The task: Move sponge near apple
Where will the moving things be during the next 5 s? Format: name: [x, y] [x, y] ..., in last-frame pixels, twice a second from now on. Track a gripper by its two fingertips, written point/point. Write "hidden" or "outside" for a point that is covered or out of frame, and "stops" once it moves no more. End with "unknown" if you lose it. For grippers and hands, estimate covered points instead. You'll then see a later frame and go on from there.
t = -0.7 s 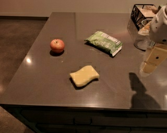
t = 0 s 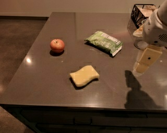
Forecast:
yellow sponge: [85, 76] [85, 76] [85, 76] [85, 76] [84, 75] [84, 72] [85, 64] [80, 55] [76, 52] [75, 55] [75, 57]
robot gripper: [136, 74]/[135, 35] [121, 79]/[121, 42] [106, 85]/[107, 49] [96, 90]/[97, 56] [91, 87]/[91, 64] [89, 80]/[89, 68] [89, 70]/[89, 61] [84, 62]/[84, 52] [79, 57]/[80, 49] [78, 60]/[79, 51] [78, 63]/[79, 52]

